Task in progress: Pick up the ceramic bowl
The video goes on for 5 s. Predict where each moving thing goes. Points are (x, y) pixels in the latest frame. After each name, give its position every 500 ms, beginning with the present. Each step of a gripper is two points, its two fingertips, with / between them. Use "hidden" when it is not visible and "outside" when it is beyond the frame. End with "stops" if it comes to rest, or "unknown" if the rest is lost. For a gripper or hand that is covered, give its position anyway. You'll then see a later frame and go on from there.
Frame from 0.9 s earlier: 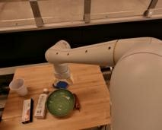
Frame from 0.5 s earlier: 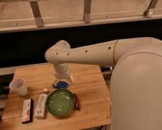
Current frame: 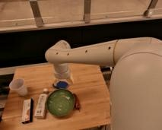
green ceramic bowl: (60, 103) (60, 103) (60, 103) (60, 103) (60, 103) (60, 103) (60, 103) (59, 103) (54, 103) (52, 101) (52, 100)
white plastic bottle: (42, 105) (42, 105) (42, 105) (42, 105) (42, 105) (42, 105) (42, 105) (40, 104) (35, 103) (33, 103) (33, 103)
small red-brown bottle: (77, 102) (77, 102) (77, 102) (77, 102) (77, 102) (77, 102) (77, 102) (76, 102) (70, 103) (68, 103) (70, 102)
robot's right gripper: (57, 85)/(73, 84) (57, 85)/(73, 84) (58, 86)/(74, 85) (60, 88)/(75, 88) (59, 93)/(74, 93) (61, 97)/(76, 97) (63, 99)/(77, 99) (63, 100)/(77, 101) (66, 101)/(71, 101) (66, 101)/(69, 102) (66, 101)/(69, 101)

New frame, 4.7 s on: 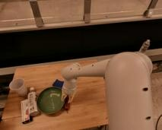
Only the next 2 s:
green ceramic bowl: (51, 101) (53, 100) (54, 100) (56, 99) (56, 97)
small red-brown bottle: (67, 103) (72, 101) (76, 99) (85, 94) (97, 88)
robot's right gripper: (66, 101)/(69, 102) (66, 101)/(69, 101) (66, 101)/(69, 101) (68, 97)/(70, 98) (68, 95)/(70, 95)

